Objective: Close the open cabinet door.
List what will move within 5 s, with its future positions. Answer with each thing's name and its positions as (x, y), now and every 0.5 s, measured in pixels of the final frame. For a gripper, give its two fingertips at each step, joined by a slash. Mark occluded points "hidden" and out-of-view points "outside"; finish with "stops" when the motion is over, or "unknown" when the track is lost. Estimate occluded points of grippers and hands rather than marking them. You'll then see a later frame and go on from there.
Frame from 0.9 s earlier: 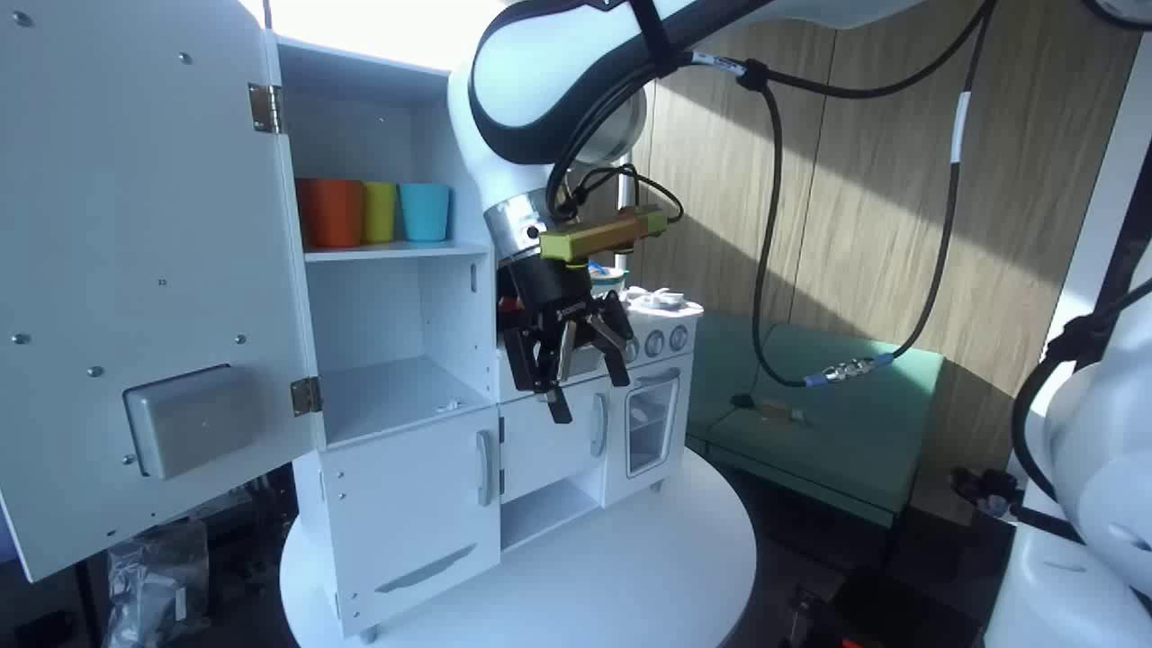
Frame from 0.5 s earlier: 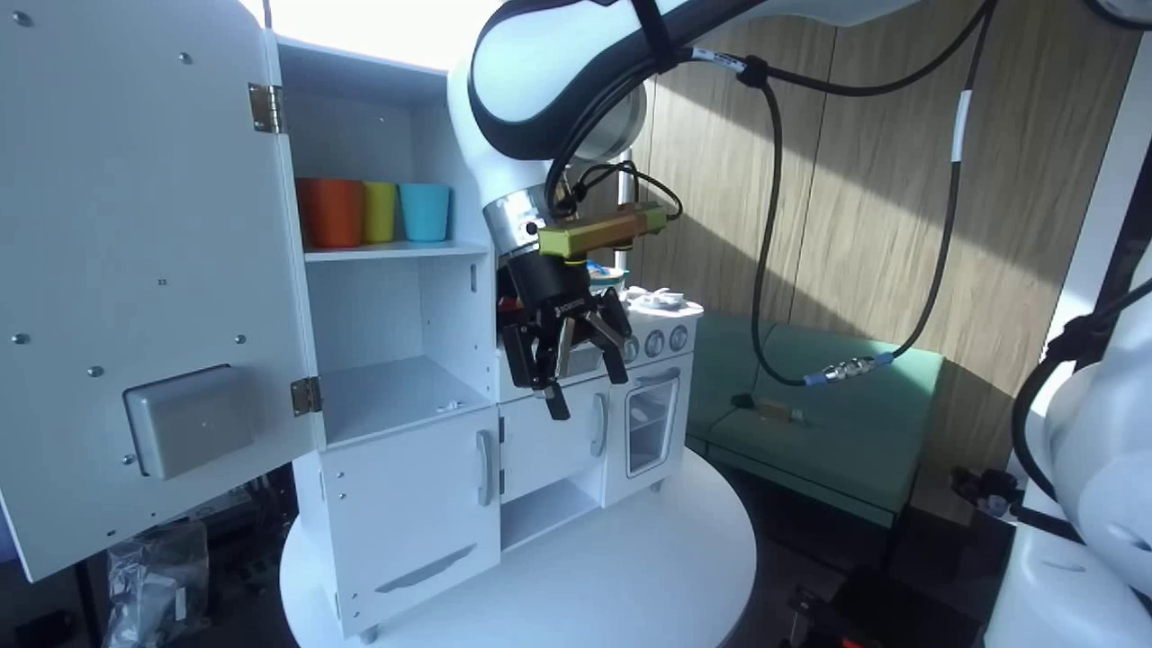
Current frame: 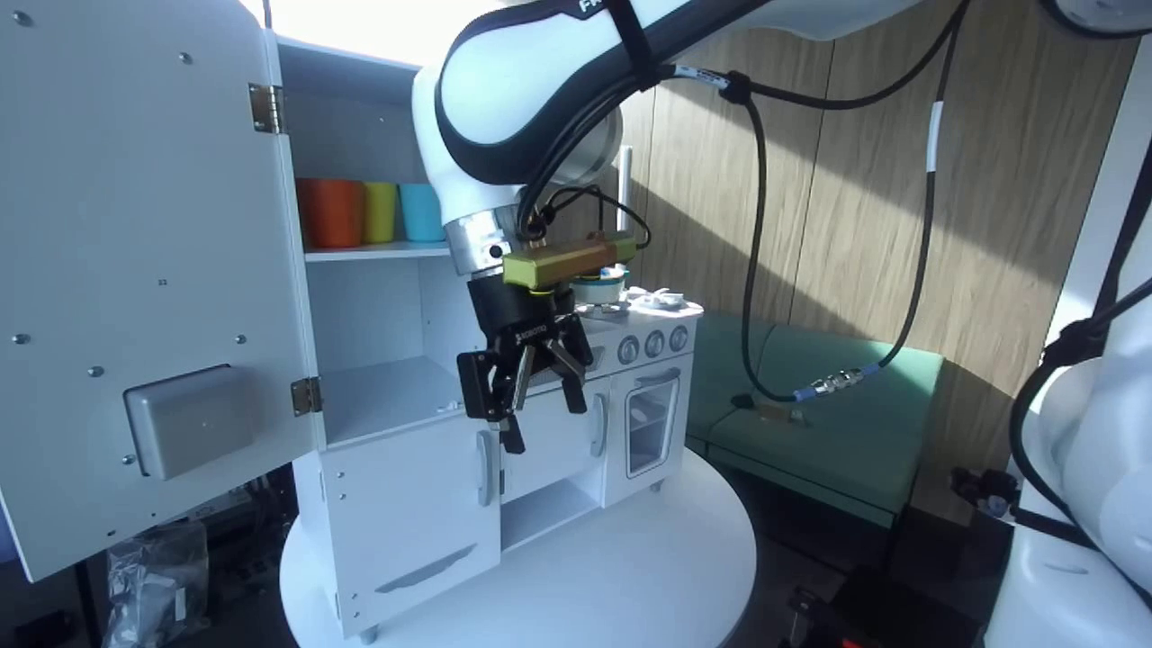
white toy fridge door: (144, 248) (144, 248) (144, 248) (144, 248) (144, 248) (144, 248) (144, 248) (145, 246) (148, 244) (156, 242) (191, 241)
gripper: (581, 409)/(525, 446) (446, 396)/(361, 426) (380, 306)/(267, 308) (369, 205)/(261, 178) (373, 134)/(274, 91) (362, 144)/(259, 99) (364, 60)/(269, 7) outside outside outside (291, 7)/outside

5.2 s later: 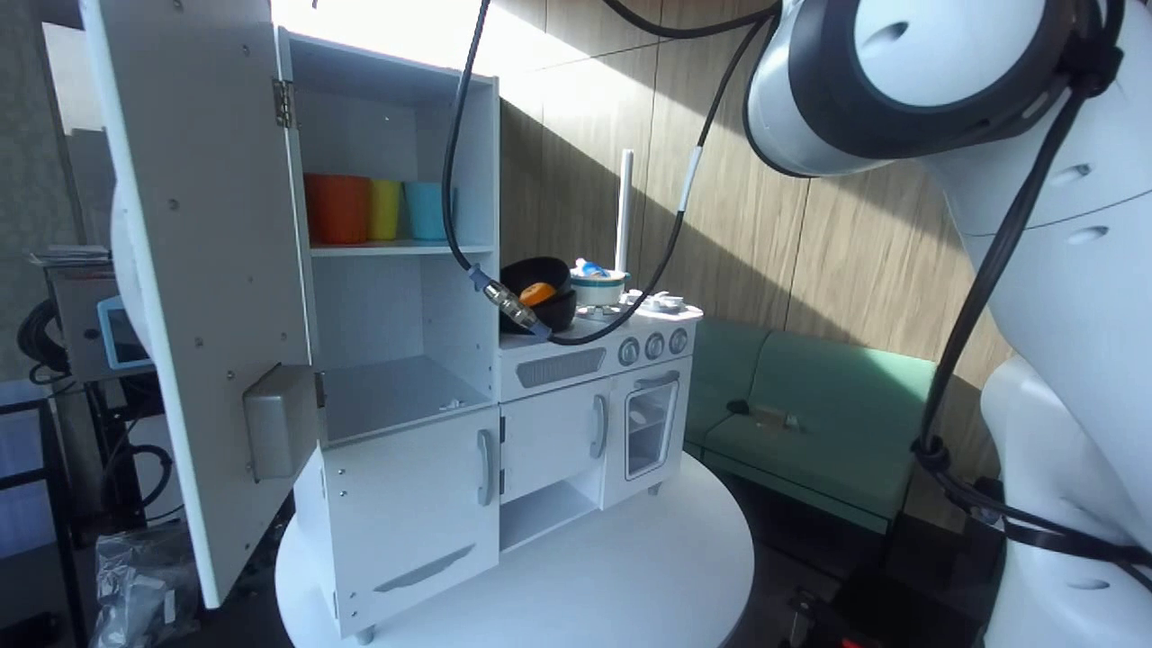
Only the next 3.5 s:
white toy fridge door: (214, 241) (374, 231) (391, 228) (397, 226) stops
gripper: (318, 6)/outside outside outside outside outside (395, 20)/outside (393, 16)/outside (428, 32)/(338, 4)

